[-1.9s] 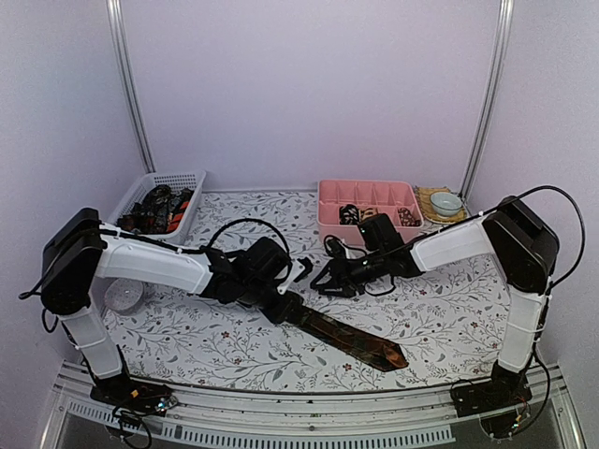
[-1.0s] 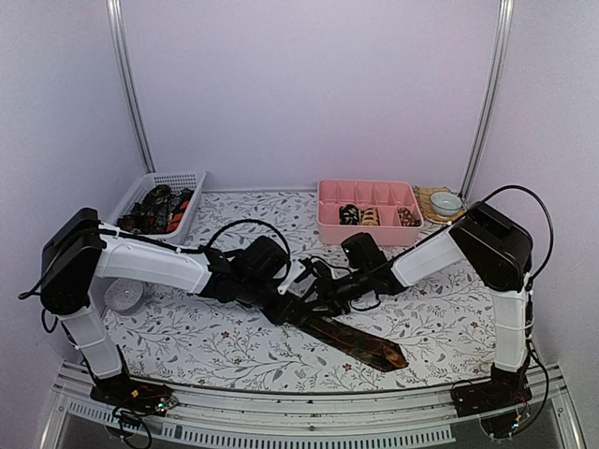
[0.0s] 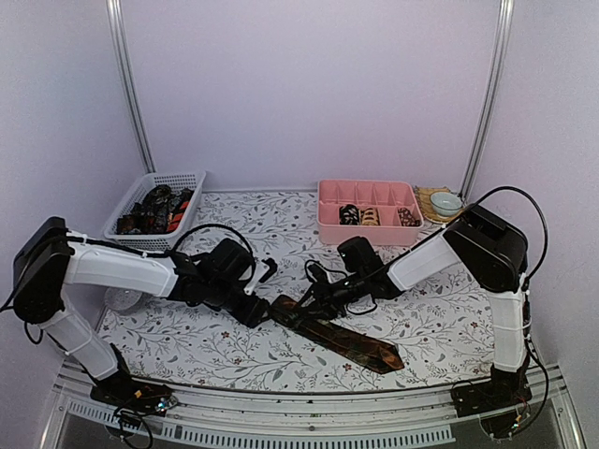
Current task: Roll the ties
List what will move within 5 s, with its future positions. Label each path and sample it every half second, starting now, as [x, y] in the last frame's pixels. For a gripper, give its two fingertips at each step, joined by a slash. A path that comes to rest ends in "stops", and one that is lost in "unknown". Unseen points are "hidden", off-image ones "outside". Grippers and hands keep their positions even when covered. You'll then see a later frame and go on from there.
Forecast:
robot's left gripper: [253, 304]/[271, 317] [260, 310]/[278, 327] [258, 310]/[276, 325] [260, 312]/[279, 325] [258, 311]/[278, 326] [240, 301]/[264, 306] [260, 318]/[277, 312] [271, 319]/[281, 313] [274, 321]/[280, 316] [274, 322]/[278, 321] [270, 315]/[277, 314]
robot's right gripper: [295, 310]/[302, 316] [294, 311]/[300, 316] [293, 311]/[299, 316] [289, 314]/[296, 319] [286, 316]/[293, 321] [284, 319]/[291, 323] [284, 319]/[291, 323] [284, 320]/[292, 324] [285, 321]/[292, 325] [284, 319]/[293, 324] [305, 308]/[319, 311]

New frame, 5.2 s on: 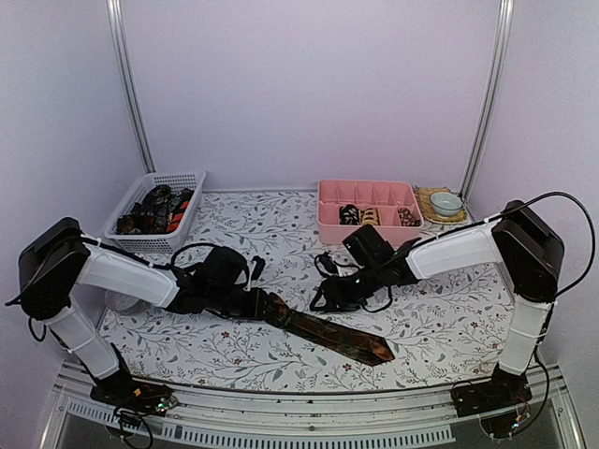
dark brown patterned tie: [329, 333] [324, 329] [320, 329] [317, 328] [318, 329] [318, 329] [317, 327] [315, 325] stops
robot's left gripper: [269, 310]/[276, 310] [266, 301]/[274, 302] [266, 297]/[275, 300] [263, 296]/[270, 301] [267, 300]/[274, 306] [272, 302]/[283, 313] [275, 303]/[291, 318] [270, 296]/[293, 313] [270, 281]/[302, 300] [228, 276]/[260, 282] [243, 289]/[268, 291]
robot's right gripper: [311, 308]/[325, 309] [320, 319]/[331, 317] [317, 322]/[327, 318] [315, 322]/[329, 316] [341, 303]/[356, 301] [345, 288]/[359, 289] [345, 287]/[358, 289] [341, 282]/[353, 286] [336, 285]/[347, 290] [306, 295]/[317, 303] [285, 299]/[297, 308]

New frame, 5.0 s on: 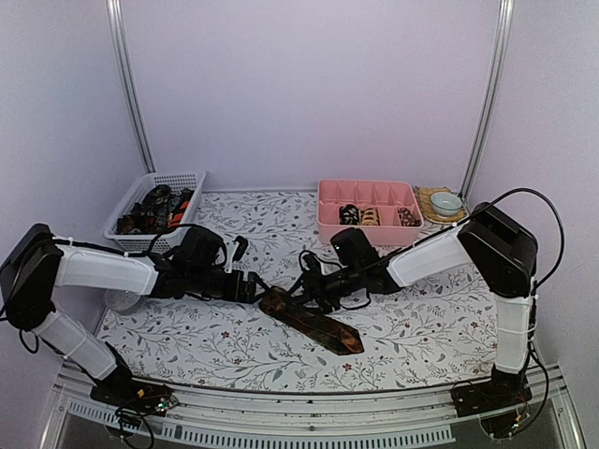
dark brown patterned tie: [313, 323] [311, 321] [308, 319] [306, 318] [306, 318] [306, 318] [307, 314] stops
robot's left gripper: [244, 289]/[268, 291] [250, 294]/[271, 295] [253, 294]/[274, 295] [255, 297]/[274, 301] [265, 303]/[275, 308] [268, 305]/[273, 307] [268, 303]/[273, 305] [266, 300]/[272, 301] [263, 297]/[271, 298] [266, 296]/[275, 300] [266, 293]/[275, 300]
robot's right gripper: [284, 299]/[296, 308] [281, 301]/[290, 309] [282, 308]/[289, 313] [281, 309]/[287, 313] [282, 307]/[288, 312] [283, 307]/[289, 312] [286, 304]/[296, 308] [301, 308]/[310, 307] [297, 315]/[305, 313] [300, 315]/[313, 312] [327, 290]/[339, 295]

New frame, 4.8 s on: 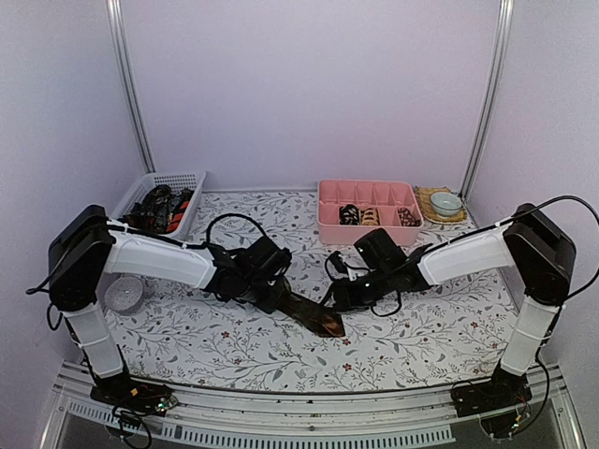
dark brown patterned tie: [307, 310] [309, 311] [312, 313] [317, 315] [318, 315] [318, 314] [316, 312] stops
robot's left gripper: [266, 293]/[275, 299] [269, 294]/[278, 302] [269, 298]/[280, 311] [275, 299]/[286, 315] [272, 295]/[287, 316] [272, 292]/[287, 314] [274, 289]/[290, 310] [280, 286]/[301, 311] [256, 254]/[288, 269] [260, 275]/[275, 281] [270, 286]/[282, 292]
robot's right gripper: [320, 307]/[334, 307] [318, 284]/[327, 293] [338, 298]/[345, 309] [353, 281]/[359, 293] [353, 283]/[360, 294] [353, 283]/[360, 294] [353, 283]/[360, 294] [353, 282]/[359, 293] [329, 278]/[336, 287] [298, 290]/[307, 299] [294, 294]/[304, 303]

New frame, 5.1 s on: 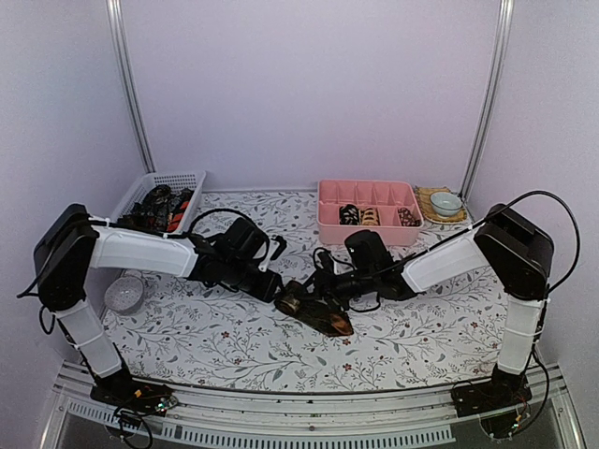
dark brown patterned tie: [314, 311] [316, 312] [316, 312] [313, 309] [313, 308] [314, 308] [315, 308] [317, 307] [322, 302] [329, 297] [333, 296]
robot's left gripper: [271, 287]/[283, 292] [283, 289]/[295, 295] [282, 292]/[297, 299] [265, 273]/[290, 286] [264, 265]/[277, 294] [280, 275]/[273, 310] [294, 283]/[287, 303] [297, 281]/[294, 296] [298, 283]/[296, 296] [296, 285]/[297, 298] [283, 263]/[293, 292]
robot's right gripper: [295, 295]/[305, 304] [298, 301]/[308, 309] [300, 308]/[308, 314] [300, 308]/[307, 314] [302, 306]/[309, 312] [302, 306]/[309, 312] [303, 305]/[310, 312] [305, 304]/[311, 310] [309, 303]/[316, 309] [320, 296]/[328, 304] [324, 292]/[331, 301]

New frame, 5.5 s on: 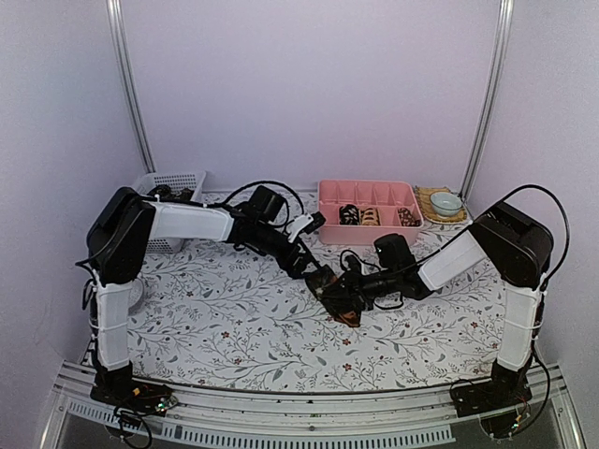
robot's left gripper: [309, 255]/[322, 273] [312, 279]/[321, 289] [314, 280]/[323, 286] [312, 289]/[331, 295] [299, 270]/[325, 284] [316, 237]/[313, 275] [319, 270]/[309, 304] [325, 263]/[316, 297] [328, 268]/[319, 297] [327, 271]/[321, 294] [327, 259]/[323, 292]
robot's right gripper: [325, 293]/[332, 301] [326, 293]/[332, 301] [329, 272]/[335, 280] [343, 253]/[350, 261] [347, 254]/[354, 262] [347, 252]/[353, 260] [357, 261]/[362, 269] [356, 284]/[361, 291] [353, 295]/[358, 302] [352, 296]/[358, 302] [351, 288]/[357, 295]

